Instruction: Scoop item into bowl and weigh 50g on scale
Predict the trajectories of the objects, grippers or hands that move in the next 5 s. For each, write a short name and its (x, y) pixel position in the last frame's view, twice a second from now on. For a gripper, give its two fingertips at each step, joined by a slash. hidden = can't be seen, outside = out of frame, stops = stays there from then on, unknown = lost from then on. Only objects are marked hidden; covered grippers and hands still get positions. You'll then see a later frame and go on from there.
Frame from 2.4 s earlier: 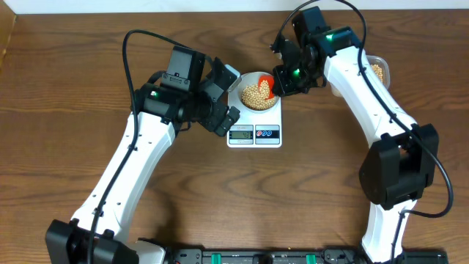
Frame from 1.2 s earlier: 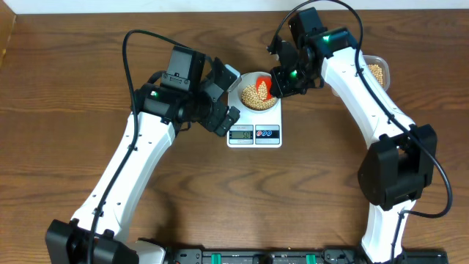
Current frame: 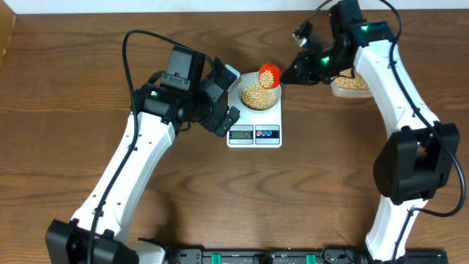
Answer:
red measuring scoop: (277, 76) (299, 73) (323, 70) (346, 67) (361, 72) (374, 71) hidden hidden hidden hidden (344, 40)
robot's right gripper: (283, 80)/(283, 80) (299, 71)/(299, 71) (328, 67)/(328, 67) (352, 70)/(352, 70) (365, 77)/(365, 77) (379, 72)/(379, 72) (371, 72)/(371, 72) (370, 72)/(370, 72) (374, 71)/(374, 71) (368, 71)/(368, 71) (344, 42)/(344, 42)

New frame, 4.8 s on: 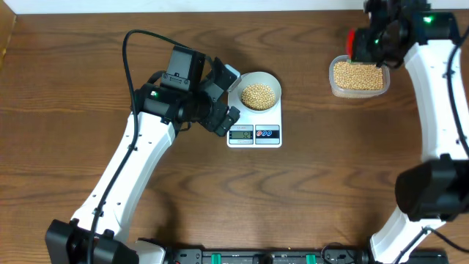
red measuring scoop: (358, 44) (322, 33) (284, 45) (270, 67) (268, 74) (268, 78) (267, 82) (266, 85) (264, 87) stops
robot's right gripper: (356, 51)/(356, 51) (321, 41)/(321, 41) (287, 53)/(287, 53) (273, 72)/(273, 72) (272, 81)/(272, 81) (271, 88)/(271, 88) (270, 94)/(270, 94) (269, 95)/(269, 95) (267, 97)/(267, 97) (264, 100)/(264, 100) (267, 96)/(267, 96)

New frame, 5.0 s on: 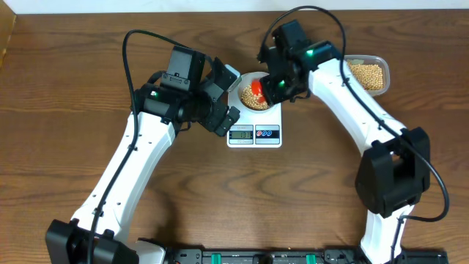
red measuring scoop: (263, 90) (265, 88) (265, 88) (264, 88) (263, 89) (262, 90) (261, 90) (260, 90) (263, 87) (265, 86) (270, 84)
robot's right gripper: (267, 96)/(267, 96) (267, 93)/(267, 93) (267, 93)/(267, 93) (267, 93)/(267, 93) (272, 90)/(272, 90) (265, 96)/(265, 96) (263, 97)/(263, 97) (260, 98)/(260, 98) (267, 91)/(267, 91) (268, 90)/(268, 90) (274, 88)/(274, 88)

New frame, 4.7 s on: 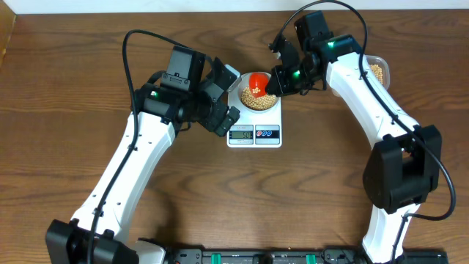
red measuring scoop: (265, 86) (271, 84) (272, 84) (273, 84) (262, 89) (261, 90) (260, 92) (260, 91) (263, 89) (263, 87) (268, 74)
robot's right gripper: (268, 90)/(268, 90) (275, 88)/(275, 88) (274, 88)/(274, 88) (276, 88)/(276, 88) (265, 94)/(265, 94) (265, 97)/(265, 97) (261, 99)/(261, 99) (266, 95)/(266, 95) (266, 94)/(266, 94) (266, 93)/(266, 93) (268, 81)/(268, 81)

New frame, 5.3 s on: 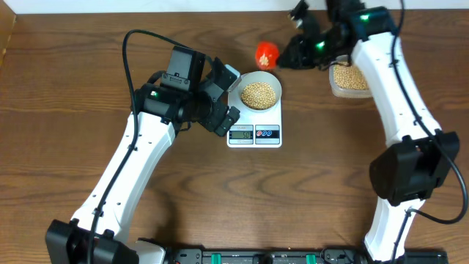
red measuring scoop: (274, 57) (327, 43) (363, 62) (376, 69) (375, 68) (378, 68) (373, 68) (366, 63) (362, 63) (361, 69) (361, 77)
robot's right gripper: (280, 61)/(280, 61) (333, 49)/(333, 49) (373, 71)/(373, 71) (374, 73)/(374, 73) (373, 70)/(373, 70) (372, 70)/(372, 70) (370, 67)/(370, 67) (361, 62)/(361, 62) (356, 64)/(356, 64) (357, 74)/(357, 74) (354, 71)/(361, 78)

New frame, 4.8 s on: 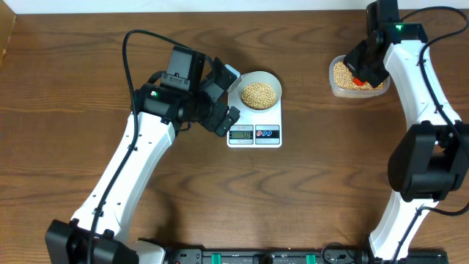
red measuring scoop: (361, 74) (359, 79) (355, 80) (351, 83) (352, 88) stops
robot's right gripper: (357, 74)/(357, 75) (349, 69)/(366, 85) (345, 75)/(372, 99) (351, 68)/(379, 93) (354, 67)/(384, 91) (353, 69)/(385, 89) (353, 84)/(392, 93) (357, 83)/(398, 91) stops

